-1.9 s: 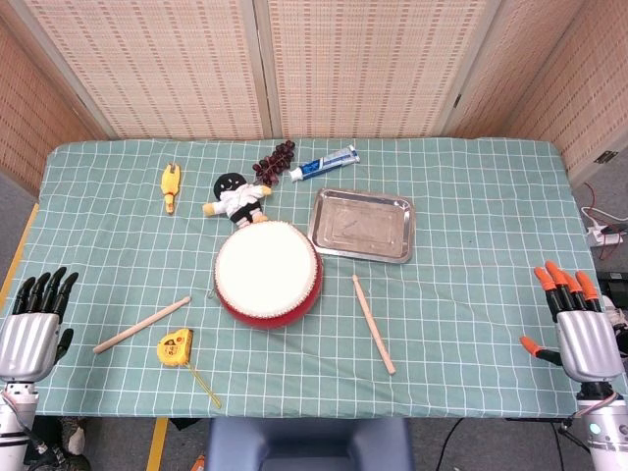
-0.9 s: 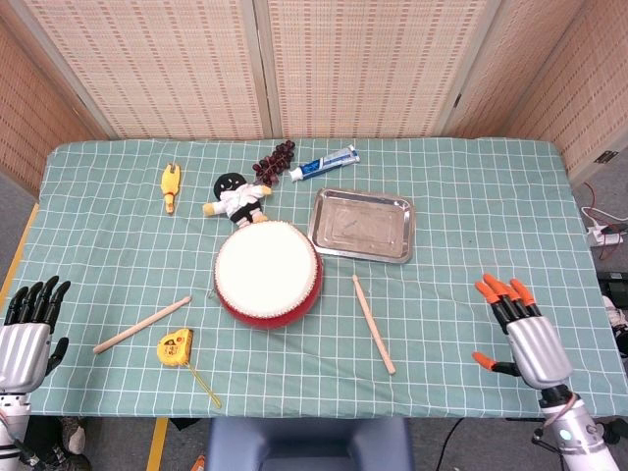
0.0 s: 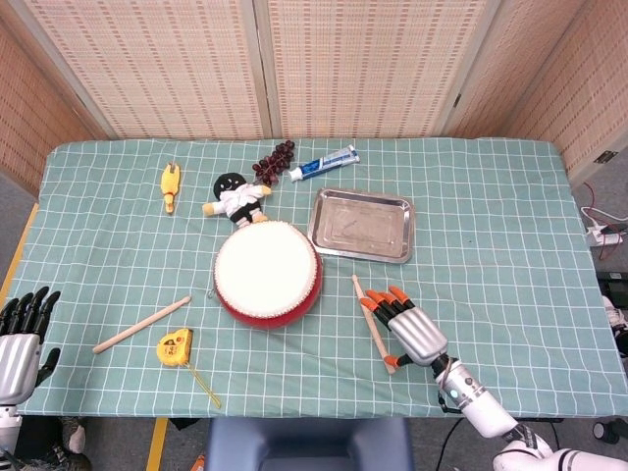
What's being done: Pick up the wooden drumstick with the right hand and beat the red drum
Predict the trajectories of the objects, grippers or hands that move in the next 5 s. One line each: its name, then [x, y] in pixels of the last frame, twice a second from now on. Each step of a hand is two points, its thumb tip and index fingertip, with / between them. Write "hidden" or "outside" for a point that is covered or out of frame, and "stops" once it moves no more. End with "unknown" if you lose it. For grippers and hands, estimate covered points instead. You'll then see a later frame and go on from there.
wooden drumstick: [374, 325] [374, 325] [380, 317] [394, 310] [396, 310] [395, 309] [395, 309] [396, 309] [397, 311] [397, 311] [396, 302]
right robot hand with orange fingertips: [386, 359]/[361, 300] [377, 356]/[351, 299] [394, 342]/[377, 284] [414, 324]/[404, 270] [391, 314]/[386, 285] [378, 311]/[374, 294] [378, 310]/[376, 297] [379, 309]/[377, 299] [382, 313]/[380, 303] [382, 318]/[380, 310] [384, 307]/[383, 298]

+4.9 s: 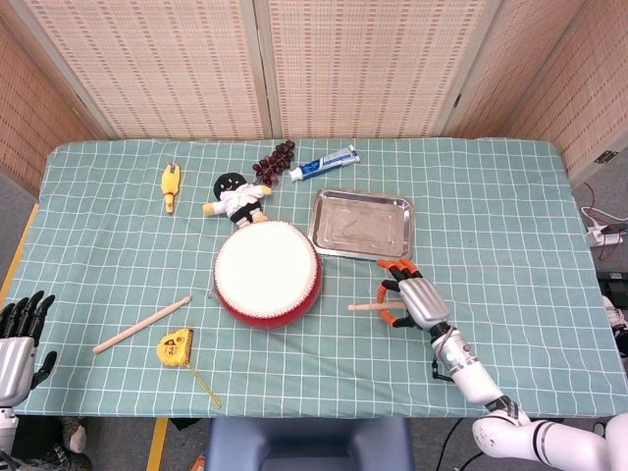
wooden drumstick: [396, 305] [395, 288] [400, 281] [392, 279] [402, 277] [407, 277] [402, 279] [394, 281] [392, 284] [396, 285] [399, 278]
left robot hand with black fingers: [53, 352]/[54, 295] [59, 352]/[62, 295] [60, 354]/[64, 297] stops
right robot hand with orange fingertips: [382, 311]/[380, 302] [394, 292]/[398, 279] [403, 278]/[394, 255] [397, 275]/[382, 260] [397, 288]/[384, 270] [396, 300]/[386, 280] [389, 309]/[385, 290] [381, 312]/[380, 296] [375, 311]/[392, 303] [373, 305]/[401, 305] [376, 295]/[404, 300]

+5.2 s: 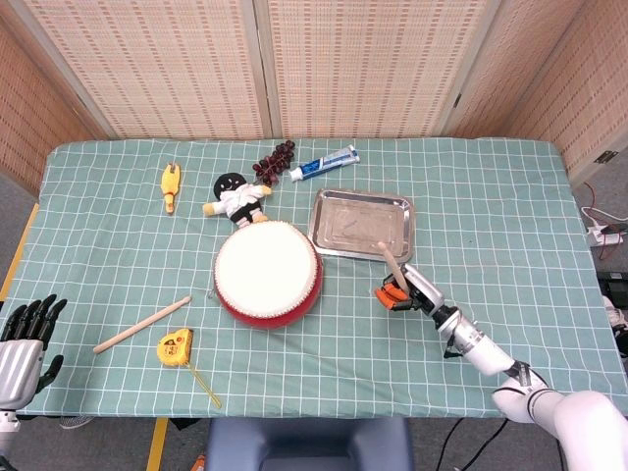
wooden drumstick: [397, 274] [361, 249] [338, 247] [330, 245] [328, 241] [335, 240] [341, 247] [334, 235] [335, 244] [332, 235] [335, 243]
right robot hand with orange fingertips: [377, 291]/[405, 297] [361, 256]/[379, 263] [336, 249]/[351, 255] [329, 249]/[343, 256] [329, 246]/[343, 254] [335, 245]/[349, 253] [341, 251]/[355, 257] [330, 242]/[347, 248] [337, 248]/[351, 255] [327, 242]/[345, 249] [336, 247]/[350, 254]

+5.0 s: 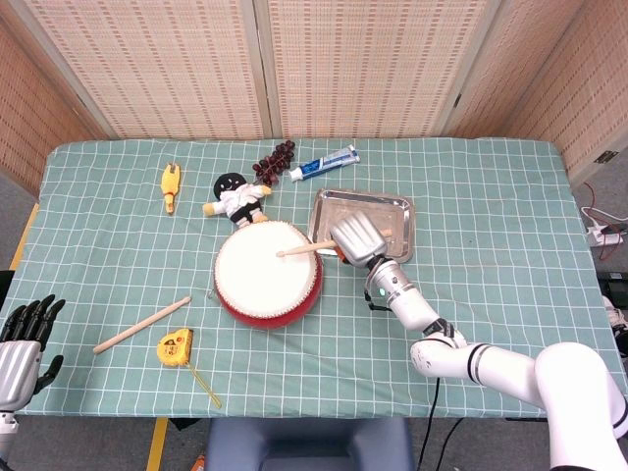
wooden drumstick: [335, 243] [332, 242] [335, 237] [334, 236] [334, 236] [335, 239] [337, 234] [335, 249] [347, 248] [354, 226] [375, 219]
right robot hand with orange fingertips: [336, 247]/[350, 254] [331, 247]/[346, 254] [334, 242]/[348, 250] [331, 242]/[348, 249] [329, 242]/[348, 250] [331, 244]/[348, 252] [329, 239]/[348, 247] [337, 255]/[351, 259] [348, 252]/[363, 258] [350, 233]/[367, 240] [371, 229]/[383, 234]

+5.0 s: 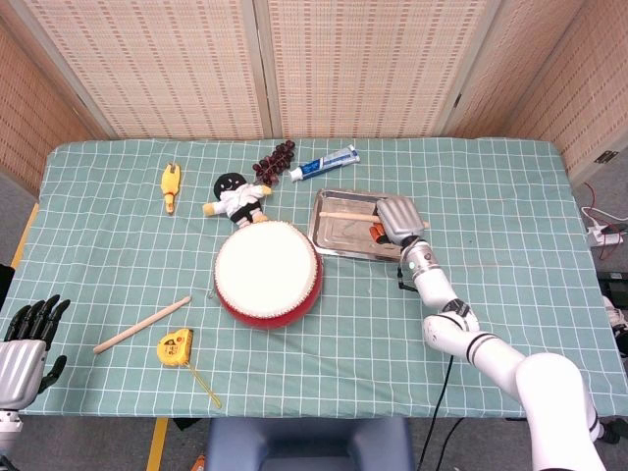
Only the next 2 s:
wooden drumstick: [375, 219] [358, 232] stops
left robot hand with black fingers: [64, 356]/[69, 301] [63, 356]/[68, 300] [62, 355]/[68, 299] [62, 347]/[66, 291] [69, 339]/[73, 284]
right robot hand with orange fingertips: [371, 229]/[383, 234] [364, 238]/[364, 226] [371, 234]/[369, 219] [407, 242]/[404, 218] [488, 287]/[488, 238]

